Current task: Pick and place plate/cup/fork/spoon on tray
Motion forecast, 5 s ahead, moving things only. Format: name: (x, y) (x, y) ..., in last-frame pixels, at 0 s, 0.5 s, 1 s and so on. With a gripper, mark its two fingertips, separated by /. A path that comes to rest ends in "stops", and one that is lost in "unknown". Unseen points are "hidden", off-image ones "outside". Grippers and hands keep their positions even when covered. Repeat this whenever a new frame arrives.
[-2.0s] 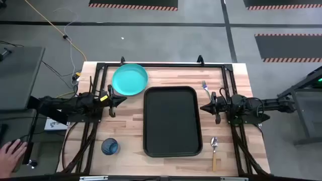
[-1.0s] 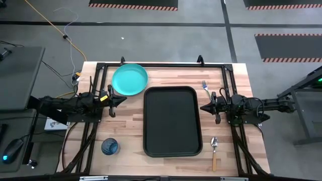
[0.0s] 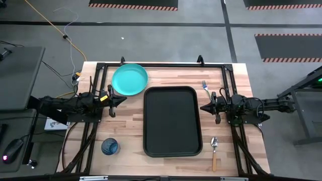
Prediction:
robot's right gripper: (200, 108)/(200, 108) (200, 108)/(200, 108) (200, 108)/(200, 108) (200, 108)/(200, 108) (200, 108)/(200, 108) (206, 94)/(206, 94) (202, 87)/(206, 82) (201, 85)/(206, 82) (204, 85)/(209, 82) (207, 86)/(212, 84) (206, 93)/(211, 90)

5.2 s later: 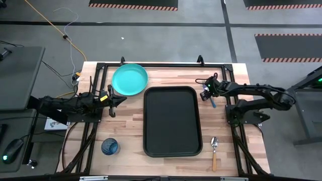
fork with blue handle: (209, 95) (209, 95) (209, 95) (208, 92) (206, 89) (193, 93) (186, 99) (183, 99) (173, 105) (159, 117) (155, 117)
robot's left gripper: (127, 98)/(127, 98) (127, 98)/(127, 98) (127, 98)/(127, 98) (127, 98)/(127, 98) (127, 98)/(127, 98) (127, 98)/(127, 98) (127, 98)/(127, 98) (124, 94)/(125, 94) (136, 92)/(137, 99) (150, 108)/(147, 117) (153, 117)/(147, 125)
robot's right gripper: (206, 93)/(211, 91) (206, 93)/(211, 91) (206, 94)/(211, 92) (208, 94)/(210, 93) (204, 87)/(204, 87) (191, 94)/(191, 94) (184, 99)/(184, 99) (183, 97)/(183, 97) (167, 106)/(167, 106) (158, 120)/(158, 120) (154, 117)/(154, 117)

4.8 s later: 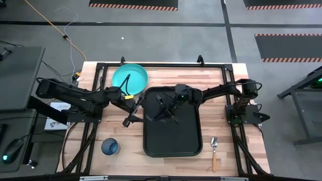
fork with blue handle: (155, 119) (154, 116) (159, 111) (164, 104) (159, 104) (157, 103) (157, 103) (159, 104) (168, 105) (172, 103) (162, 99)
robot's left gripper: (153, 114)/(148, 123) (152, 117)/(150, 121) (149, 112)/(149, 112) (148, 93)/(148, 93) (154, 100)/(154, 100) (157, 103)/(157, 103) (157, 103)/(157, 103) (157, 102)/(157, 102) (146, 90)/(147, 95) (145, 95)/(145, 101) (160, 103)/(160, 109)
robot's right gripper: (155, 119)/(155, 119) (154, 117)/(154, 117) (156, 113)/(155, 112) (161, 107)/(160, 100) (159, 107)/(159, 100) (157, 107)/(157, 100) (156, 106)/(156, 103) (156, 105)/(156, 105) (164, 102)/(164, 102) (173, 101)/(173, 101) (162, 97)/(162, 97)

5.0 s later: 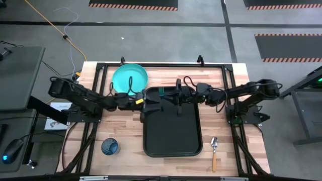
fork with blue handle: (162, 99) (160, 98) (160, 97) (155, 93) (150, 88) (146, 85) (145, 85) (147, 84) stops
robot's left gripper: (160, 103)/(160, 109) (164, 105)/(164, 110) (163, 105)/(163, 106) (157, 99)/(157, 99) (146, 90)/(146, 90) (140, 82)/(140, 82) (133, 78)/(133, 78) (136, 76)/(136, 76) (137, 76)/(137, 76) (138, 77)/(138, 77) (140, 77)/(140, 78)
robot's right gripper: (162, 97)/(162, 97) (161, 96)/(161, 96) (161, 95)/(161, 95) (163, 94)/(163, 89) (167, 94)/(169, 87) (167, 92)/(169, 87) (168, 88)/(170, 85) (168, 90)/(171, 88) (163, 87)/(167, 86) stops

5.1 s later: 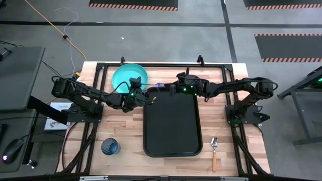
fork with blue handle: (149, 84) (156, 80) (167, 76) (173, 85) (172, 97) (169, 97) stops
robot's left gripper: (141, 77)/(141, 78) (141, 76)/(143, 81) (145, 82)/(147, 88) (155, 98)/(154, 108) (144, 93)/(144, 101) (144, 92)/(144, 100) (144, 92)/(144, 100) (144, 92)/(144, 100) (144, 92)/(144, 99) stops
robot's right gripper: (165, 85)/(165, 85) (172, 81)/(172, 81) (184, 74)/(184, 74) (190, 83)/(190, 83) (187, 96)/(187, 96) (184, 97)/(184, 97) (182, 98)/(182, 98) (182, 97)/(183, 97) (182, 94)/(185, 92) (185, 94)/(188, 91) (185, 95)/(188, 91)

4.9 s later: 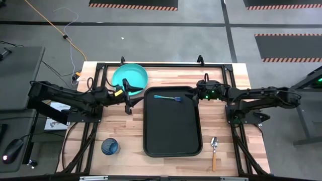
teal plate: (130, 79) (130, 79) (130, 79) (130, 79) (130, 79) (130, 79) (130, 79) (137, 69) (165, 102) (175, 118) (172, 121)
robot's left gripper: (144, 89)/(145, 97) (144, 89)/(145, 97) (142, 83)/(145, 90) (132, 89)/(135, 95) (132, 92)/(134, 97) (131, 93)/(133, 99) (131, 92)/(133, 96) (141, 85)/(141, 86) (159, 119)/(159, 119) (166, 132)/(166, 132) (162, 137)/(162, 138)
robot's right gripper: (185, 95)/(188, 91) (185, 95)/(188, 91) (185, 95)/(188, 91) (185, 95)/(188, 91) (185, 94)/(188, 91) (186, 94)/(189, 90) (186, 94)/(188, 90) (186, 94)/(188, 90) (189, 86)/(191, 82) (193, 88)/(196, 85) (193, 88)/(196, 85)

